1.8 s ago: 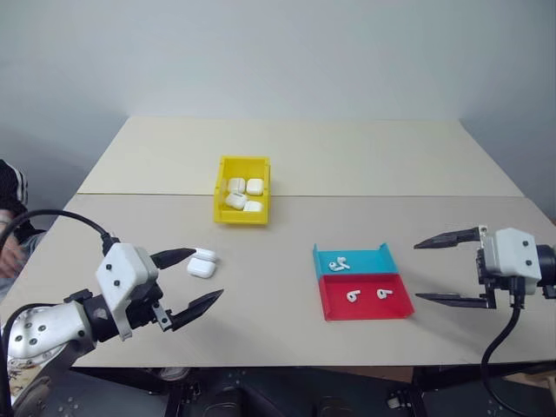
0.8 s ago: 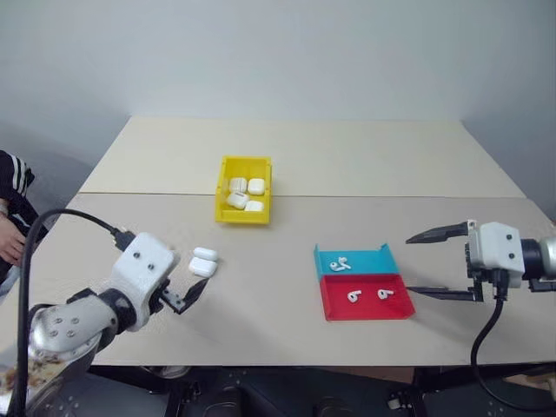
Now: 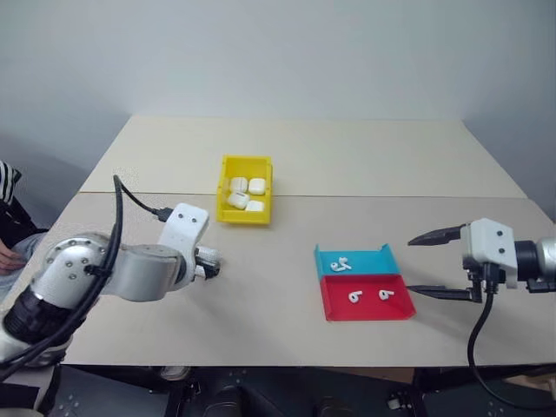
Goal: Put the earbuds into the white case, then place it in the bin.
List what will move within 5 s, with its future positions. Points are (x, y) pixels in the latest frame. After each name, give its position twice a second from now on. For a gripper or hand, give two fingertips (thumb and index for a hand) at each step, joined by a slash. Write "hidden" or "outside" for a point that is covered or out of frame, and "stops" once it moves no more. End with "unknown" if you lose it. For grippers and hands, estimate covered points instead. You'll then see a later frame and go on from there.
white earbud charging case: (203, 262) (208, 262) (208, 262) (210, 262) (211, 262) (225, 255) (259, 256) (277, 262) (280, 269) stops
left gripper: (185, 256)/(218, 266) (191, 263)/(227, 272) (191, 265)/(226, 274) (193, 265)/(224, 273) (194, 265)/(222, 273) (211, 257)/(234, 267) (247, 250)/(272, 272) (266, 251)/(292, 281) (269, 258)/(295, 288) stops
right gripper: (407, 243)/(406, 287) (410, 248)/(408, 291) (416, 249)/(413, 293) (418, 251)/(414, 294) (420, 253)/(415, 296) (418, 254)/(415, 297) (399, 259)/(405, 304) (384, 265)/(396, 309) (381, 272)/(392, 304) (379, 278)/(389, 304) (379, 281)/(386, 304)
human hand: (19, 255)/(24, 264) (22, 258)/(17, 265) (26, 255)/(19, 263) (22, 260)/(16, 268) (19, 265)/(14, 272) (19, 266)/(15, 272) (28, 258)/(23, 267) (34, 252)/(30, 262) (28, 250)/(28, 260) outside outside

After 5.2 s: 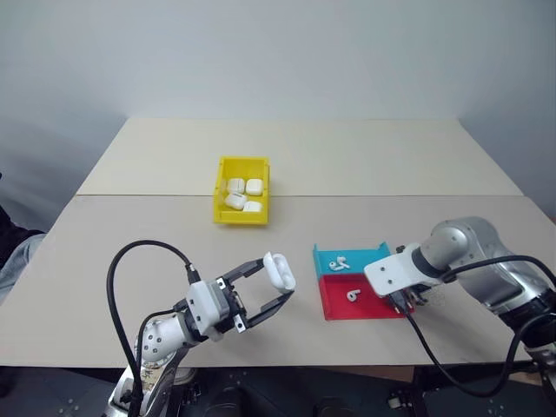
white earbud charging case: (279, 272) (279, 274) (280, 274) (283, 273) (295, 259) (311, 251) (312, 249) (308, 251) (303, 252) (278, 265) (268, 277)
white earbud: hidden hidden hidden hidden (354, 199) (337, 198) (322, 224) (314, 233) (306, 239) (279, 254) (269, 266)
left gripper: (268, 261)/(294, 291) (268, 262)/(293, 292) (269, 263)/(293, 293) (273, 261)/(297, 292) (285, 248)/(312, 281) (299, 239)/(327, 279) (300, 237)/(329, 278) (296, 239)/(326, 279) (292, 240)/(320, 279) (268, 253)/(291, 286) (259, 264)/(279, 295)
right gripper: (379, 281)/(386, 304) (381, 286)/(384, 300) (381, 289)/(383, 298) (377, 275)/(378, 285) (355, 206)/(352, 220) (331, 189)/(329, 207) (317, 214)/(316, 234) (310, 220)/(309, 244) (315, 224)/(316, 257) (328, 213)/(330, 238) (332, 240)/(337, 259)

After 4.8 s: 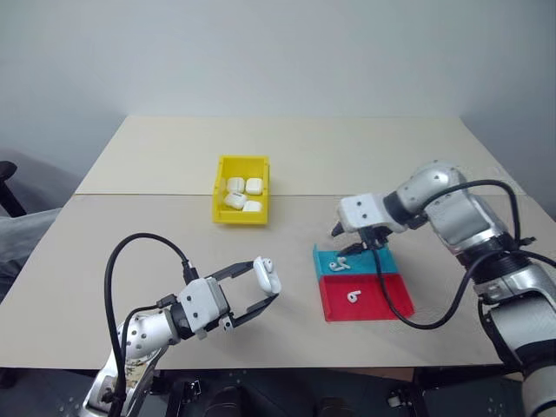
white earbud charging case: (267, 276) (269, 279) (269, 279) (269, 279) (270, 279) (270, 279) (276, 272) (292, 254) (307, 236) (316, 234) (317, 236)
white earbud: (268, 265) (270, 268) (270, 268) (270, 268) (271, 268) (271, 268) (277, 261) (294, 243) (310, 225) (319, 223) (321, 224)
white earbud: (335, 267) (335, 267) (335, 267) (335, 267) (335, 267) (334, 267) (337, 257) (345, 231) (354, 206) (337, 226) (323, 236)
left gripper: (258, 263)/(278, 295) (261, 266)/(281, 296) (261, 266)/(281, 296) (261, 266)/(281, 296) (261, 266)/(281, 296) (262, 267)/(281, 296) (268, 260)/(289, 290) (282, 244)/(306, 275) (297, 227)/(324, 260) (305, 225)/(334, 260) (307, 227)/(336, 262)
right gripper: (332, 235)/(337, 255) (331, 248)/(336, 266) (328, 255)/(334, 270) (328, 258)/(333, 271) (329, 260)/(333, 271) (329, 262)/(332, 271) (333, 252)/(335, 261) (343, 224)/(341, 238) (353, 197)/(348, 215) (336, 217)/(331, 236) (323, 228)/(318, 247)

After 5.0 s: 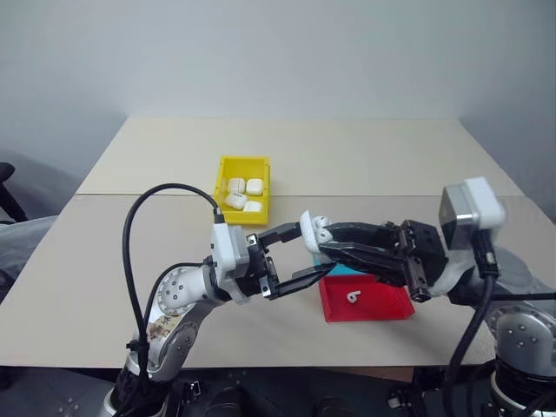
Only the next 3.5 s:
white earbud charging case: (317, 236) (318, 238) (326, 246) (336, 254) (319, 243) (277, 200) (260, 184) (260, 184)
white earbud: (323, 236) (325, 243) (334, 253) (346, 263) hidden hidden hidden hidden
left gripper: (307, 227)/(336, 262) (307, 228)/(336, 265) (314, 233)/(340, 271) (323, 238)/(343, 276) (310, 228)/(327, 261) (265, 191)/(284, 204) (242, 171)/(270, 174) (238, 186)/(267, 202)
right gripper: (323, 228)/(318, 247) (330, 229)/(327, 251) (326, 231)/(324, 247) (316, 236)/(315, 241) (324, 237)/(324, 241) (334, 216)/(334, 220) (341, 212)/(341, 217) (367, 230)/(367, 233)

